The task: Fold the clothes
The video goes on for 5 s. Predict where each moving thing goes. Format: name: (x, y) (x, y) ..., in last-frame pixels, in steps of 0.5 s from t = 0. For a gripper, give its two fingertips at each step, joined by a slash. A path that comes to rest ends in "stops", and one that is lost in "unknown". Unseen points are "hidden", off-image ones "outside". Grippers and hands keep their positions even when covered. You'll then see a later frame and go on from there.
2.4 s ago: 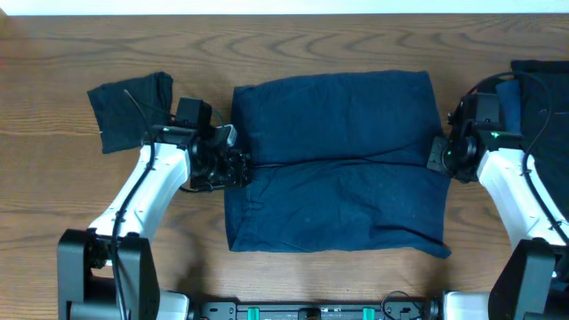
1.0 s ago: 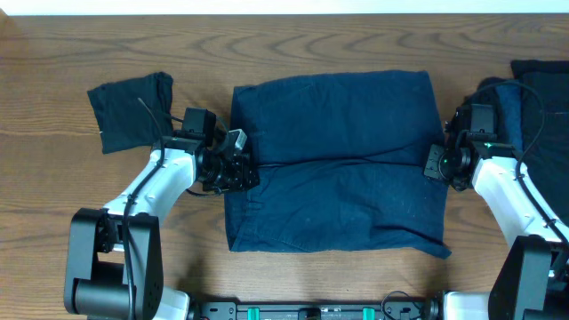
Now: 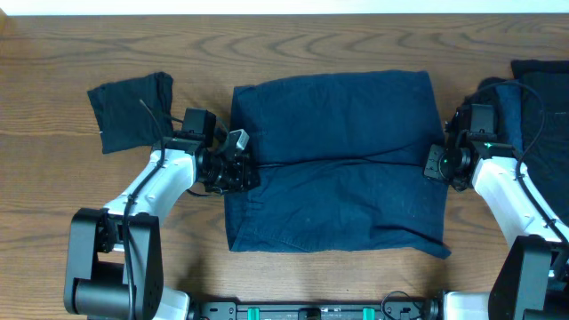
navy blue shorts: (338, 164) (334, 170) (324, 178) (315, 182) (315, 182) (315, 182) (313, 161) stops
robot's left gripper: (252, 184)/(258, 183) (247, 200)/(247, 200) (233, 209)/(233, 209) (214, 219)/(235, 213) (245, 184)/(252, 183) (249, 199)/(255, 199) (248, 164)/(254, 164) (244, 147)/(250, 147) (241, 140)/(244, 140) (244, 165)/(244, 165) (240, 163)/(241, 163)
robot's right gripper: (430, 166)/(445, 171) (431, 166)/(445, 170) (431, 165)/(445, 169) (408, 153)/(420, 156) (397, 165)/(397, 165) (393, 181)/(393, 181) (396, 160)/(396, 160) (390, 132)/(390, 132) (324, 134)/(324, 134) (303, 166)/(303, 166) (335, 173)/(338, 174)

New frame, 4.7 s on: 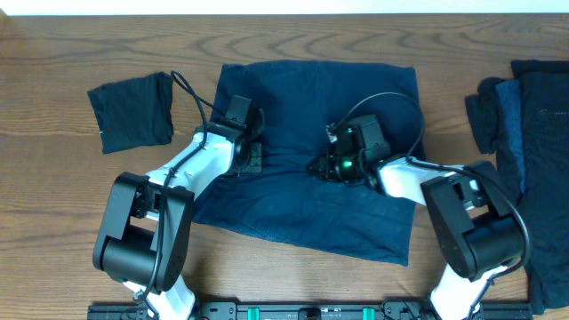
navy blue shorts: (312, 157) (311, 157) (309, 156) (309, 156) (309, 156) (317, 147) stops
robot's left gripper: (244, 165)/(244, 165) (236, 162)/(237, 162) (235, 162)/(236, 162) (232, 156)/(233, 156) (224, 178)/(226, 178) (214, 180)/(216, 180) (208, 191)/(220, 188) stops
robot's right gripper: (310, 168)/(310, 168) (365, 173)/(367, 174) (416, 172)/(419, 174) (417, 149)/(417, 149) (409, 174)/(409, 174) (413, 154)/(419, 156) (414, 168)/(430, 173) (405, 220)/(424, 230) (407, 226)/(423, 237) (404, 222)/(420, 234) (406, 237)/(426, 251)

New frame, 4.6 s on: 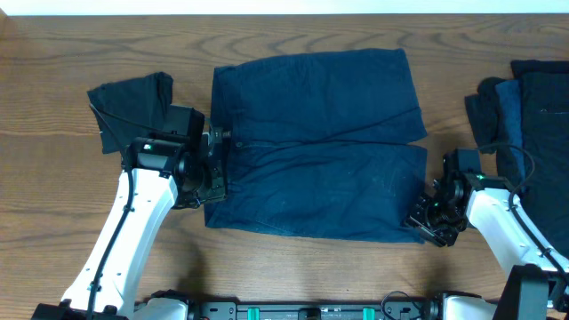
robot's left gripper: (207, 194)/(223, 191) (207, 194)/(223, 191) (207, 194)/(223, 191) (207, 194)/(223, 191) (207, 194)/(223, 191) (207, 195)/(223, 192) (210, 217)/(225, 212) (206, 228)/(232, 213) (208, 231)/(232, 214) (214, 226)/(228, 216) (216, 225)/(227, 218)
robot's right gripper: (404, 224)/(420, 235) (406, 237)/(426, 252) (405, 234)/(424, 249) (406, 232)/(421, 245) (410, 232)/(416, 238) (413, 235)/(413, 235) stops

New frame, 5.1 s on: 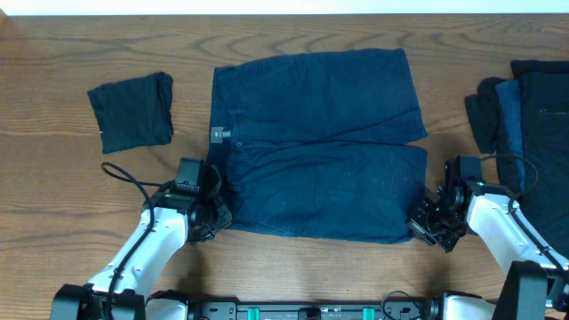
navy blue shorts: (317, 147) (315, 149) (313, 151) (309, 149) (301, 148) (305, 128) (301, 126) (296, 124) (295, 123) (294, 123) (301, 128)
robot's left gripper: (216, 225)/(227, 218) (222, 224)/(223, 224) (220, 235)/(221, 235) (216, 235)/(217, 235) (212, 231)/(213, 231) (203, 173)/(203, 172) (194, 143)/(195, 142) (193, 134)/(194, 134) (184, 132)/(214, 116) (210, 134)/(210, 134) (219, 155)/(220, 154)
robot's right gripper: (413, 234)/(413, 234) (414, 234)/(414, 234) (416, 231)/(416, 231) (424, 211)/(424, 211) (435, 175)/(435, 175) (434, 113)/(434, 113) (405, 82)/(405, 82) (375, 73)/(375, 73) (353, 72)/(389, 73) (380, 92)/(380, 92) (376, 126)/(376, 126)

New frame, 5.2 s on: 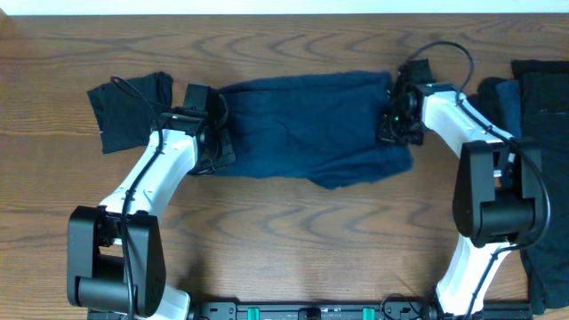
navy blue shorts: (304, 130) (331, 144) stops
robot's left gripper: (218, 162)/(219, 161) (249, 156)/(250, 156) (252, 165)/(253, 165) (262, 179)/(262, 179) (254, 147)/(255, 147) (231, 124)/(232, 124) (234, 125)/(235, 125) (203, 125)/(225, 122) (198, 157)/(229, 151) (208, 158)/(238, 152) (211, 166)/(242, 159)
robot's right gripper: (389, 145)/(389, 145) (412, 165)/(412, 165) (403, 136)/(403, 136) (392, 126)/(392, 126) (391, 122)/(391, 122) (398, 105)/(398, 105) (398, 96)/(400, 96) (399, 87)/(405, 87) (336, 148)/(340, 147) (329, 175)/(330, 175) (329, 176)/(330, 176)

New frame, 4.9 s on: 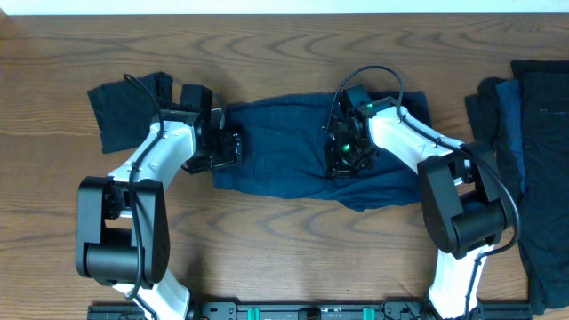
navy blue shorts: (331, 148) (331, 148) (331, 148) (329, 148) (324, 148) (313, 145) (308, 143) stops
robot's left gripper: (210, 164)/(241, 158) (220, 163)/(245, 158) (235, 161)/(241, 160) (236, 161)/(237, 161) (233, 142)/(234, 142) (232, 135)/(233, 134) (227, 128)/(228, 128) (227, 129)/(228, 129) (226, 133)/(227, 132) stops
robot's right gripper: (329, 176)/(330, 176) (328, 176)/(330, 176) (328, 176)/(330, 176) (328, 175)/(328, 175) (317, 169)/(317, 169) (310, 199)/(310, 199) (306, 195)/(306, 195) (308, 143)/(308, 143) (286, 151)/(286, 151) (298, 120)/(298, 120) (291, 116)/(291, 116)

